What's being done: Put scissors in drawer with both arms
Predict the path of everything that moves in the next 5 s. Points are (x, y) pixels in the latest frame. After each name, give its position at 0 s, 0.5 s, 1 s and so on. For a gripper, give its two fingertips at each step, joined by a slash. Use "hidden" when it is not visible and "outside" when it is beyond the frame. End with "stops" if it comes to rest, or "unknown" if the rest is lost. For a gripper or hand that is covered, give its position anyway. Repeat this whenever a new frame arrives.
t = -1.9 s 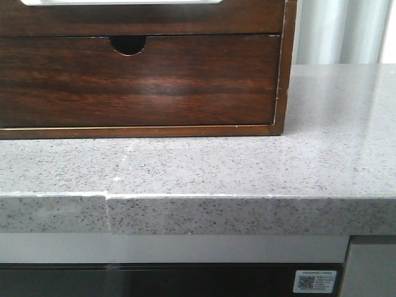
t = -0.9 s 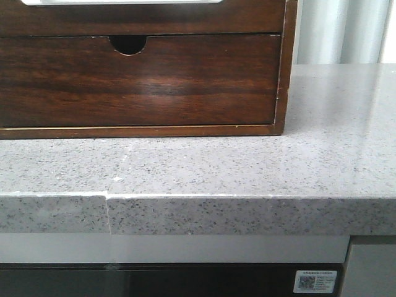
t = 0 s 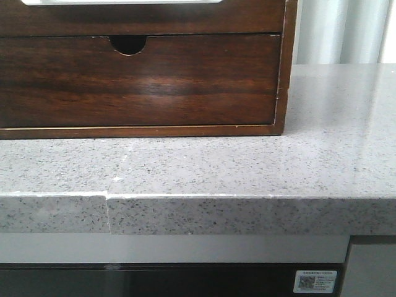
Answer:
left gripper: outside outside outside outside outside outside outside (51, 22)/(45, 15) (56, 15)/(50, 9) (62, 6)/(58, 3) outside

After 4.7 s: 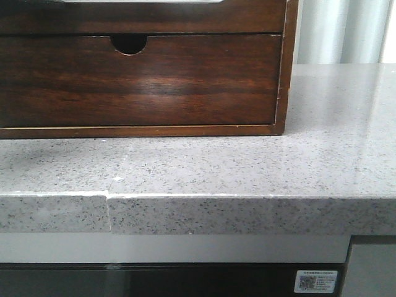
dark wooden drawer with white handle: (136, 16) (147, 22) (155, 26) (158, 27) stops

